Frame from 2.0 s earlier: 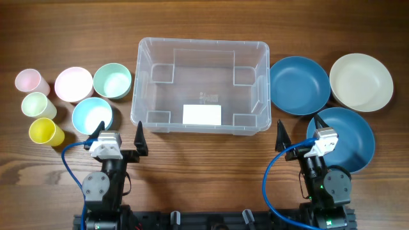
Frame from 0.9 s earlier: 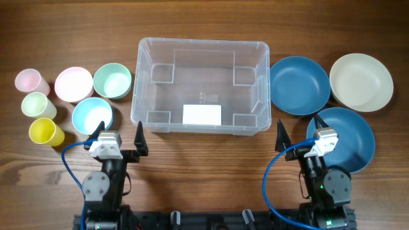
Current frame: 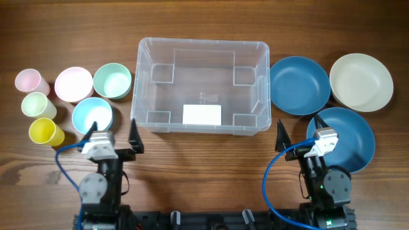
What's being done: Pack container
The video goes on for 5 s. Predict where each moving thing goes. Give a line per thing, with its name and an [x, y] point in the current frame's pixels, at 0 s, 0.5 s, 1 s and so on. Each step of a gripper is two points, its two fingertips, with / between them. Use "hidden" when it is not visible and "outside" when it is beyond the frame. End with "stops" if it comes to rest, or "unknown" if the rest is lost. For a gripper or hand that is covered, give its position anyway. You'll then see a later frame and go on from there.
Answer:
robot's left gripper: [95, 122]/[131, 119] [37, 97]/[81, 80] [52, 101]/[95, 90] [60, 108]/[101, 98] [69, 111]/[104, 99] [81, 110]/[114, 101] [92, 116]/[121, 108] [92, 114]/[121, 107] stops
robot's right gripper: [280, 120]/[314, 116] [280, 120]/[314, 116] [280, 120]/[314, 116] [280, 120]/[314, 116] [280, 120]/[314, 116] [280, 120]/[314, 116] [280, 120]/[314, 116] [280, 120]/[314, 116] [280, 120]/[314, 116] [280, 122]/[313, 117] [297, 91]/[337, 90]

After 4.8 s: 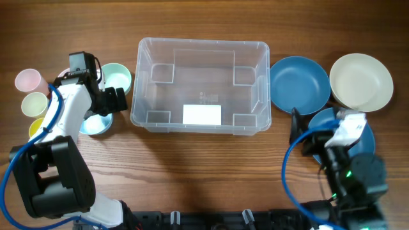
robot's right gripper: [296, 107]/[334, 105] [283, 87]/[319, 85] [321, 92]/[351, 110] [337, 101]/[361, 125] [332, 94]/[355, 117] [334, 107]/[358, 131] [346, 123]/[367, 152] [347, 144]/[363, 177] [334, 160]/[341, 183] [334, 160]/[339, 181] [335, 159]/[339, 178]

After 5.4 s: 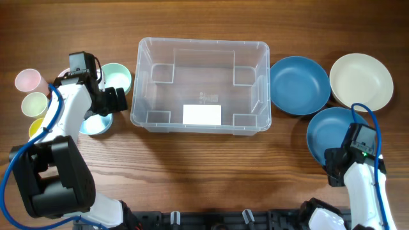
dark blue bowl: [341, 140] [336, 139] [340, 126] [332, 103] [286, 88] [226, 87] [216, 79] [216, 88] [217, 93] stops
robot's right gripper: [333, 162]/[336, 177] [337, 169]/[337, 169] [352, 168]/[352, 168] [367, 115]/[368, 116] [319, 84]/[319, 84] [257, 67]/[258, 67] [246, 64]/[246, 64] [240, 75]/[240, 74] [241, 74]/[241, 74] [237, 75]/[247, 70] [239, 79]/[239, 78]

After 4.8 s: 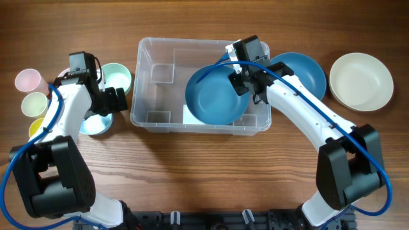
robot's right gripper: [242, 75]/[242, 74] [233, 83]/[233, 83] [233, 94]/[233, 94] [241, 90]/[242, 90] [245, 87]/[245, 87] [244, 86]/[248, 84] [234, 65]/[249, 61] [334, 67]/[351, 77] [325, 84]/[336, 94] [313, 90]/[325, 102] [307, 103]/[317, 114]

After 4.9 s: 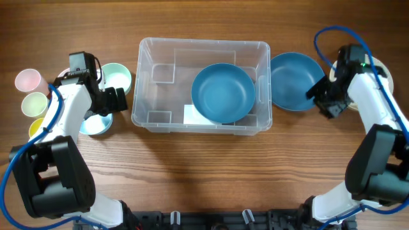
dark blue bowl: [296, 82] [296, 80] [296, 78] [297, 75] [309, 50] [277, 63] [245, 76] [213, 89] [222, 91] stops
robot's right gripper: [309, 100]/[319, 112] [310, 107]/[313, 110] [312, 108]/[312, 108] [319, 92]/[319, 92] [339, 70]/[339, 70] [300, 61]/[301, 60] [245, 67]/[245, 66] [241, 73]/[242, 73] [230, 77]/[254, 66] [297, 61]/[320, 67] [389, 89]/[404, 115]

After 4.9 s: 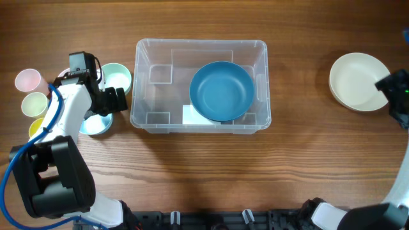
cream bowl: [361, 82] [361, 82] [361, 82] [361, 82] [361, 82] [361, 82] [357, 83] [359, 61] [295, 53] [229, 75] [223, 86]
robot's right gripper: [385, 83]/[401, 108] [375, 98]/[389, 122] [372, 96]/[386, 118] [368, 99]/[381, 120] [369, 101]/[379, 118] [370, 103]/[380, 119] [371, 112]/[372, 113] [377, 96]/[377, 96] [324, 44]/[324, 44] [256, 66]/[256, 66] [248, 76]/[253, 75]

